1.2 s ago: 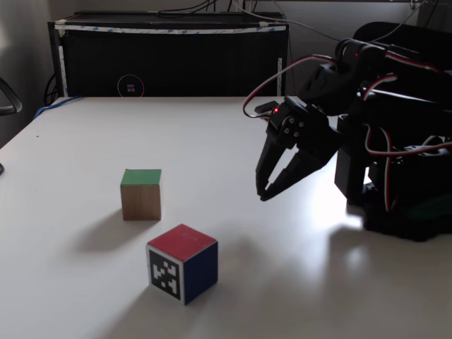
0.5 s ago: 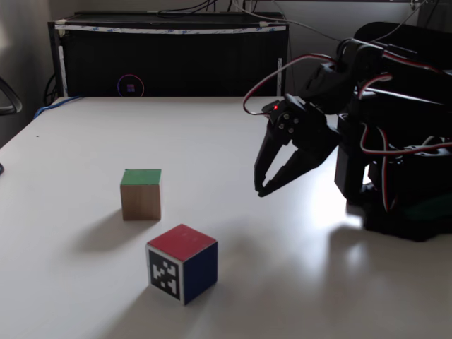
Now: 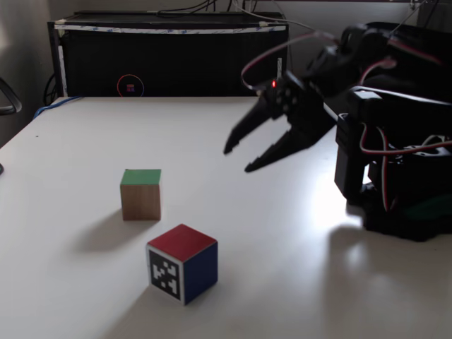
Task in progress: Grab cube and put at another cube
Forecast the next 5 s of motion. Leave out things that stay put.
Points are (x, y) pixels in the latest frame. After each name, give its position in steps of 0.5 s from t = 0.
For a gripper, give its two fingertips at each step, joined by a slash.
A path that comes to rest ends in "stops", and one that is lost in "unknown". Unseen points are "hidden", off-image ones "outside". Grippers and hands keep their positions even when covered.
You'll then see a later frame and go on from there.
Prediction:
wooden cube with green top: (141, 195) (141, 195) (141, 195) (141, 195) (141, 195) (141, 195) (142, 195) (147, 190) (161, 167) (185, 169) (202, 194)
black robot gripper: (225, 153)/(246, 170) (183, 131)/(225, 151) (141, 136)/(197, 151) (121, 155)/(182, 164) (112, 175)/(174, 179) (115, 196)/(174, 196) (117, 204)/(168, 203) (124, 198)/(170, 196) (133, 176)/(186, 175) (153, 181)/(212, 177) (169, 208)/(232, 199)

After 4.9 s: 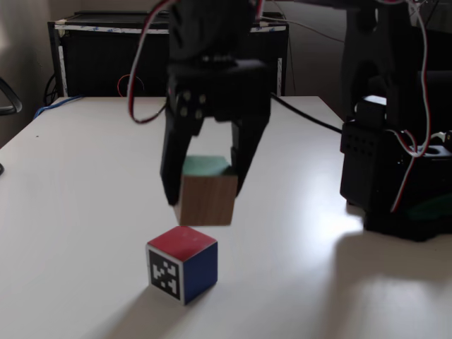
wooden cube with green top: (206, 191) (188, 205) (183, 218) (179, 219) (181, 221) stops
black robot gripper: (172, 205)/(235, 196) (154, 219)/(218, 211) (150, 232)/(213, 224) (145, 233)/(208, 226) (146, 236)/(212, 228) (143, 239)/(215, 230) (149, 196)/(222, 197) (170, 84)/(234, 112) (202, 79)/(242, 107) (237, 139)/(246, 152) (252, 176)/(257, 184)

